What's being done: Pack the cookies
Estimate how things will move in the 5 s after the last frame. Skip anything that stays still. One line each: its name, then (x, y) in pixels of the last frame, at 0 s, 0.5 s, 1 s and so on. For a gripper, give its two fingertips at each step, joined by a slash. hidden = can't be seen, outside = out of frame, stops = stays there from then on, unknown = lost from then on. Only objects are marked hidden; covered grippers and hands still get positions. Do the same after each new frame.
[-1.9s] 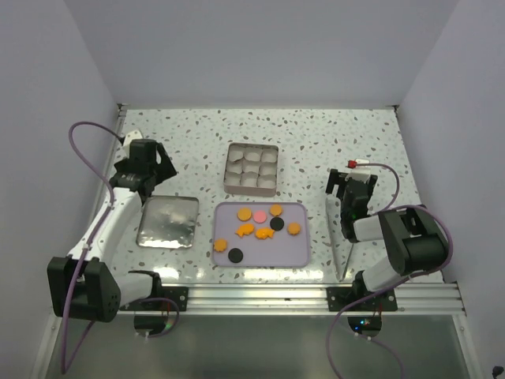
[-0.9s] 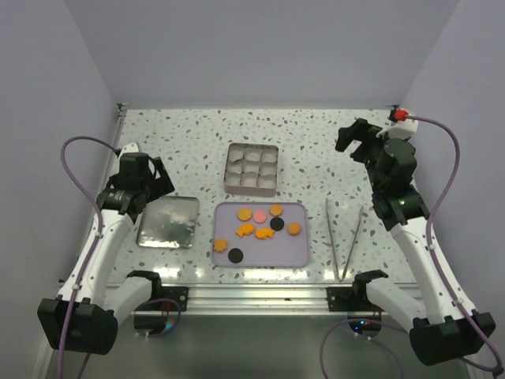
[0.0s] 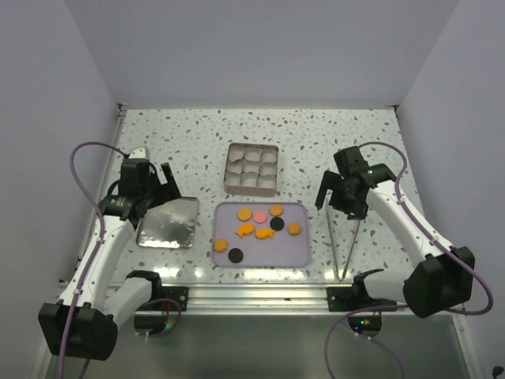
metal tongs: (342, 239) (342, 239) (342, 239) (342, 239) (332, 200) (327, 185) (327, 186) (327, 186) (327, 186) (329, 185) (334, 170)
robot's right gripper: (320, 208)/(347, 217) (318, 214)/(346, 220) (323, 226)/(336, 227) (326, 221)/(329, 221) (320, 182)/(320, 182) (306, 168)/(322, 165) (315, 164)/(336, 162) (314, 205)/(338, 206) (315, 206)/(340, 209) (319, 200)/(336, 203) (327, 181)/(339, 183)

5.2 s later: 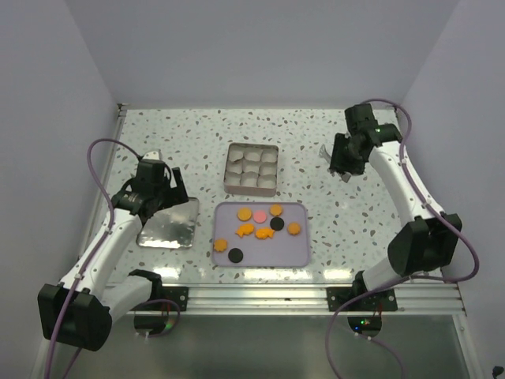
metal tongs: (336, 162) (315, 189) (296, 212) (291, 216) (289, 216) (288, 215) (277, 189) (269, 161) (269, 149) (272, 153) (275, 152)
round orange cookie: (275, 210) (275, 210) (276, 210) (277, 210) (278, 209) (279, 207) (268, 179) hidden hidden (268, 155) (269, 155)
robot's right gripper: (333, 172)/(345, 174) (314, 198)/(327, 198) (296, 223)/(310, 222) (293, 228)/(306, 226) (288, 229)/(301, 226) (288, 227)/(298, 224) (278, 200)/(288, 198) (265, 165)/(274, 164) (269, 159)/(278, 158) (273, 164)/(282, 163) (274, 162)/(287, 160)

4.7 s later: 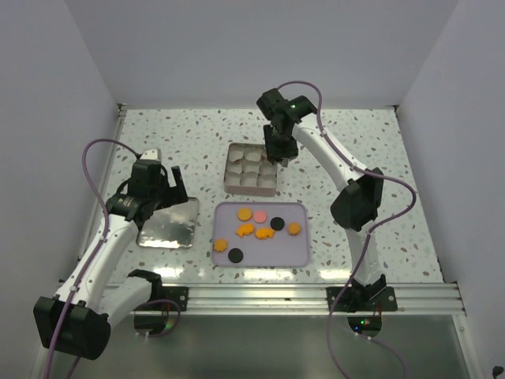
metal tongs: (275, 156) (275, 149) (248, 183) (247, 219) (253, 221) (254, 222) (247, 219) (247, 221) (232, 205) (237, 179) (255, 150)
round orange cookie: (245, 214) (245, 214) (245, 214) hidden hidden hidden hidden hidden (215, 189) hidden hidden
robot's right gripper: (275, 163)/(286, 161) (275, 158)/(288, 157) (252, 194)/(266, 190) (249, 230)/(264, 224) (256, 234)/(269, 227) (255, 235)/(268, 229) (246, 230)/(259, 223) (249, 232)/(259, 226) (231, 215)/(240, 210) (233, 199)/(243, 195) (256, 159)/(266, 158)

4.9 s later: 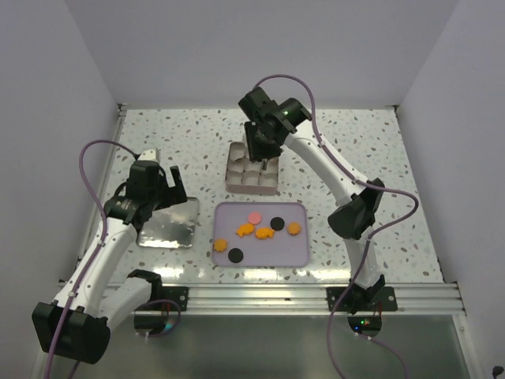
metal tongs: (255, 149) (257, 156) (259, 155) (260, 154) (263, 186) (264, 214) (260, 218) (257, 218) (256, 221) (227, 192) (237, 157)
round pink cookie: (254, 218) (254, 218) (254, 218) (254, 218) (254, 218) (254, 218) (254, 218) hidden hidden (209, 175) (231, 150)
robot's right gripper: (254, 160)/(264, 159) (257, 165)/(266, 163) (258, 164)/(270, 162) (258, 163)/(271, 161) (267, 186)/(281, 184) (266, 229)/(280, 226) (260, 229)/(273, 226) (255, 232)/(268, 228) (256, 233)/(268, 230) (234, 213)/(245, 210) (236, 166)/(246, 165)

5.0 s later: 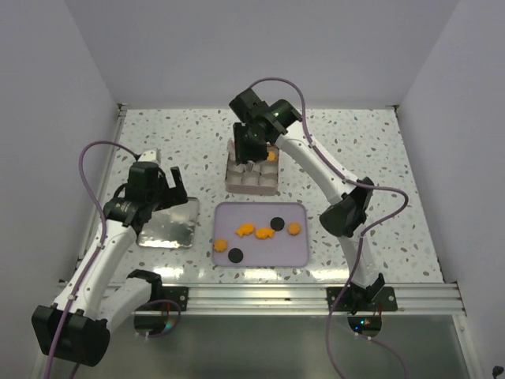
metal tongs: (240, 154) (240, 151) (241, 141) (241, 141) (239, 172) (248, 203) (253, 228) (251, 236) (254, 239) (240, 215) (239, 172)
orange fish-shaped cookie: (245, 230) (245, 230) (245, 230) (245, 230) (245, 230) (245, 230) (245, 230) hidden (247, 232) (233, 211) (231, 170)
robot's right gripper: (238, 164)/(248, 163) (237, 163)/(247, 163) (238, 153)/(251, 154) (238, 153)/(252, 154) (239, 180)/(254, 178) (252, 225)/(267, 220) (253, 240)/(268, 234) (250, 248)/(265, 242) (255, 249)/(266, 245) (239, 228)/(250, 224) (242, 160)/(252, 159)

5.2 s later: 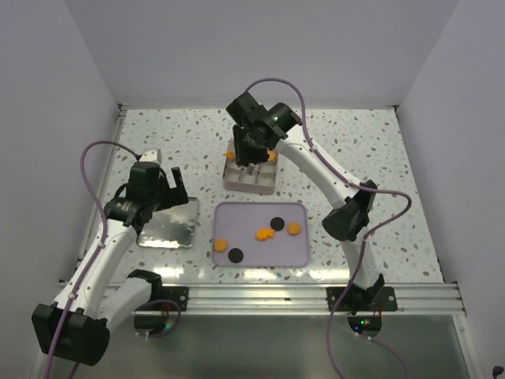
metal tongs: (241, 155) (238, 161) (239, 162) (242, 160) (264, 192) (277, 233) (272, 238) (266, 244) (258, 235) (252, 217) (255, 161)
orange fish-shaped cookie: (234, 154) (230, 160) (232, 164) (235, 168) stops
orange fish-shaped cookie: (264, 234) (264, 234) (264, 234) (264, 234) (264, 234) (264, 234) (266, 232) hidden (251, 232) (245, 217) (248, 159)
robot's right gripper: (241, 164)/(250, 163) (238, 168)/(247, 167) (235, 171)/(249, 171) (237, 169)/(252, 169) (262, 187)/(277, 185) (278, 244)/(292, 242) (271, 249)/(286, 248) (263, 254)/(278, 252) (261, 251)/(271, 249) (252, 231)/(263, 229) (252, 168)/(263, 168)

